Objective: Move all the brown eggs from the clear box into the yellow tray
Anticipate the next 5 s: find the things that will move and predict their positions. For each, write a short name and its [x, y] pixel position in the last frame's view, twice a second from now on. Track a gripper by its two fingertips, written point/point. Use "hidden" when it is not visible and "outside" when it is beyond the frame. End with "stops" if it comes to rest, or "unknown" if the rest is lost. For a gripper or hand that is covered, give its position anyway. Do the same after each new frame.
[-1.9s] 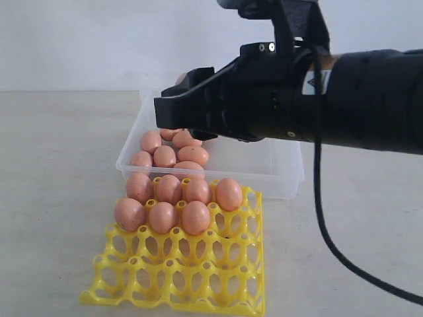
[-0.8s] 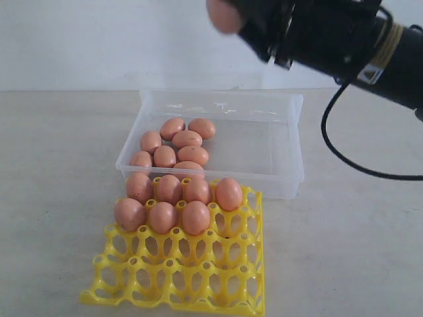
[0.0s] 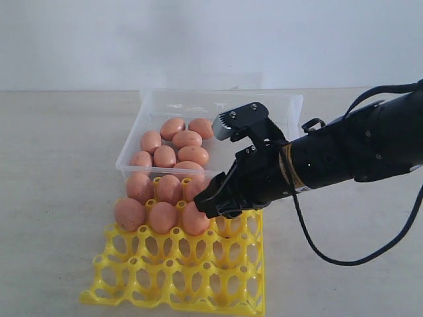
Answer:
brown egg: [187, 139] [187, 139] [187, 139] [187, 139] [187, 139] [187, 139] [187, 139] [187, 139] hidden hidden [163, 131]
robot's right gripper: [195, 203]/[217, 190] [199, 201]/[221, 188] [199, 200]/[221, 188] [194, 201]/[222, 187] [176, 191]/[204, 180] [122, 95]/[122, 95] [214, 89]/[214, 89] [179, 125]/[183, 124] [182, 153]/[201, 136] [186, 166]/[204, 149] [193, 167]/[211, 155]

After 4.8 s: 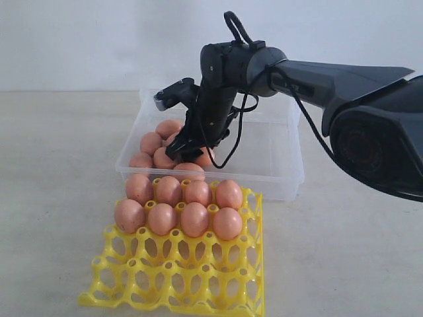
brown egg: [180, 141] [136, 116] [91, 91] [91, 115] [102, 151] [113, 187] [115, 211] [115, 231] [115, 234] hidden [118, 246]
brown egg: [200, 156] [197, 153] [194, 150] hidden hidden hidden hidden [206, 160] [206, 160] [206, 160] hidden
brown egg: hidden hidden [202, 131] [204, 135] [206, 139] [208, 143] [209, 143] [209, 143] [209, 143] [209, 143] hidden
robot's right gripper: [187, 164]/[207, 150] [197, 150]/[218, 140] [89, 83]/[120, 72] [108, 80]/[140, 62] [98, 127]/[134, 125] [72, 180]/[105, 170] [71, 234]/[101, 218] [89, 242]/[117, 222] [88, 245]/[118, 222] [79, 243]/[116, 218] [158, 133]/[159, 133]

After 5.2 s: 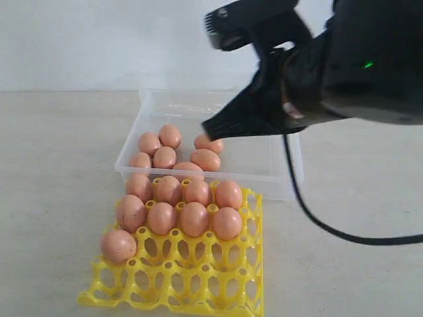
brown egg: [206, 160] [206, 160] [206, 160] [206, 160] [206, 160] [206, 160] [206, 159] [208, 156] [209, 148] [215, 138] [230, 124]
brown egg: [209, 143] [209, 143] [209, 143] [209, 143] [209, 143] [209, 143] hidden [213, 128] [225, 143] [212, 155] [204, 159]
robot's right gripper: [255, 108]/[256, 108] outside outside [287, 68]/[287, 68] [236, 89]/[237, 89] [208, 146]/[226, 135] [198, 154]/[212, 137] [199, 162]/[212, 146] [198, 160]/[214, 145] [202, 146]/[222, 135] [211, 124]/[234, 115]

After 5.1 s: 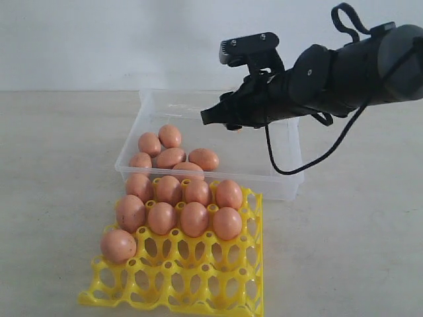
brown egg: [233, 120] hidden [34, 100] [84, 161] [134, 222] hidden [153, 247] stops
robot's right gripper: [218, 116]/[242, 109] [212, 57]/[241, 56] [20, 96]/[54, 92] [115, 223]/[144, 208] [132, 242]/[158, 225] [133, 246]/[161, 225] [126, 225]/[154, 209] [155, 72]/[155, 72] [254, 115]/[254, 115] [230, 148]/[230, 148] [205, 138]/[208, 136]

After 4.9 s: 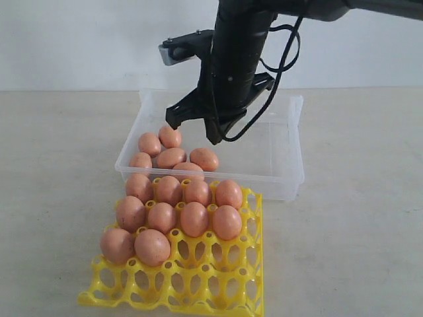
brown egg: [204, 159] [204, 159] [206, 160] [208, 148] [210, 128] [211, 108] [205, 106] [198, 103] [189, 161] [184, 210] hidden
robot's right gripper: [212, 139]/[212, 139] [202, 153]/[226, 127] [192, 160]/[214, 135] [198, 168]/[216, 153] [200, 163]/[219, 149] [194, 115]/[219, 103] [119, 86]/[154, 76] [171, 115]/[207, 114] [134, 174]/[164, 173] [160, 221]/[188, 216] [163, 229]/[191, 222]

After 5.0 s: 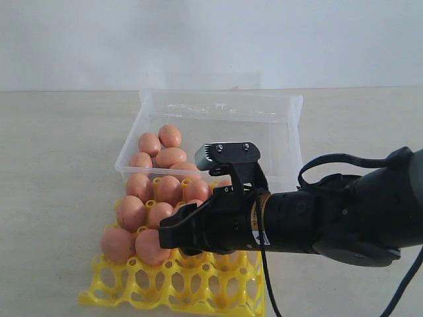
brown egg: [185, 172] [185, 172] [185, 172] [185, 172] [185, 172] [185, 172] [194, 165] [198, 164] [193, 144] [192, 129] [195, 120]
robot's right gripper: [163, 229]/[192, 222] [161, 232]/[190, 222] [149, 227]/[187, 218] [138, 27]/[138, 27] [168, 120]/[168, 120] [181, 158]/[201, 141] [179, 173]/[198, 156] [182, 175]/[198, 161] [178, 158]/[196, 146] [155, 102]/[180, 93] [170, 97]/[201, 98]

